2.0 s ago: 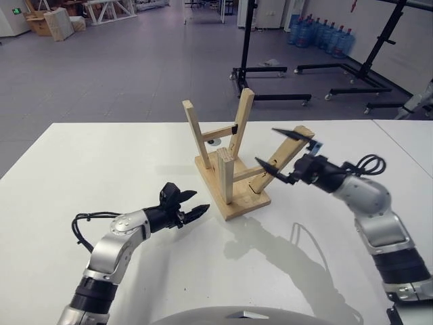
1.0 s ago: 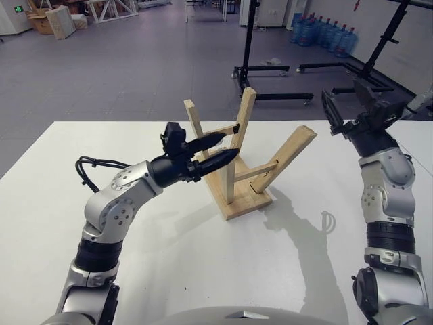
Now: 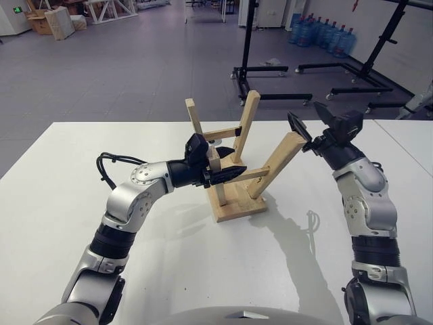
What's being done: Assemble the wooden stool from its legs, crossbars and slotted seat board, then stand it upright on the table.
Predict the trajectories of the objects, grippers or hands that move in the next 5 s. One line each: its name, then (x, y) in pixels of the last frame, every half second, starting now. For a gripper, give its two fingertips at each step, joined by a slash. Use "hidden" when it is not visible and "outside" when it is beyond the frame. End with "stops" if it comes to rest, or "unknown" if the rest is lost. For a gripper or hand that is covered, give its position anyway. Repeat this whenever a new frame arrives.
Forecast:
wooden stool: (235, 167) (233, 167) (233, 168) (231, 167) (225, 170) (209, 177) (209, 177) (209, 177) (204, 188) stops
left gripper: (235, 150)/(247, 167) (230, 148)/(242, 166) (225, 157)/(236, 174) (214, 141)/(225, 160) (176, 118)/(189, 131) (114, 104)/(133, 112) (128, 141)/(145, 150) (143, 138)/(159, 150) (118, 173)/(131, 193) (140, 169)/(148, 197) (152, 173)/(158, 200)
right gripper: (315, 102)/(288, 112) (313, 98)/(285, 112) (312, 97)/(284, 115) (354, 87)/(321, 97) (279, 134)/(256, 147) (228, 173)/(212, 191) (270, 175)/(264, 193) (251, 171)/(244, 190) (246, 205)/(235, 234) (258, 186)/(255, 217) (254, 179)/(254, 210)

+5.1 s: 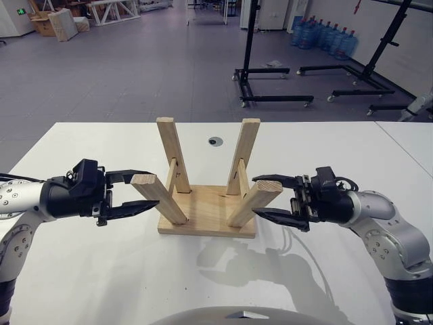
wooden stool: (208, 189) (213, 194) (212, 208) (209, 194) (200, 185) (192, 177) (192, 177) (200, 180) (211, 181) (213, 180) (216, 188)
left gripper: (154, 175)/(160, 202) (160, 178)/(166, 197) (155, 163)/(162, 175) (158, 133)/(164, 135) (150, 124)/(155, 126) (130, 125)/(137, 130) (131, 174)/(135, 192) (145, 177)/(152, 197) (164, 179)/(167, 199) (168, 181)/(170, 199) (164, 182)/(167, 197)
right gripper: (252, 179)/(252, 210) (268, 182)/(262, 203) (270, 162)/(262, 174) (248, 154)/(242, 158) (262, 148)/(256, 150) (272, 156)/(267, 164) (258, 198)/(253, 222) (249, 200)/(242, 226) (256, 191)/(252, 214) (257, 199)/(252, 213) (271, 191)/(267, 200)

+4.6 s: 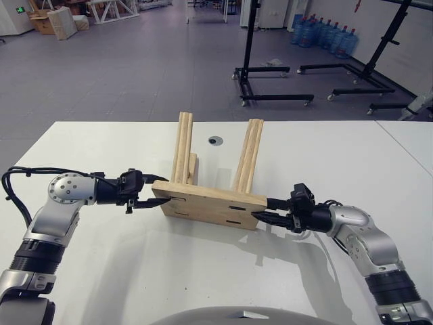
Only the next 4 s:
wooden stool: (213, 179) (217, 190) (219, 186) (218, 178) (216, 181) (218, 178) (218, 178) (212, 161) (205, 140)
left gripper: (168, 181)/(170, 199) (163, 182)/(166, 196) (155, 165)/(159, 169) (151, 148)/(156, 142) (150, 151)/(154, 142) (152, 158)/(155, 153) (183, 204)/(187, 219) (177, 184)/(192, 201) (162, 148)/(191, 162)
right gripper: (256, 202)/(251, 213) (274, 189)/(271, 197) (284, 165)/(282, 164) (280, 151)/(278, 142) (277, 158)/(278, 145) (276, 173)/(284, 158) (257, 230)/(275, 243) (260, 199)/(263, 217) (268, 147)/(251, 163)

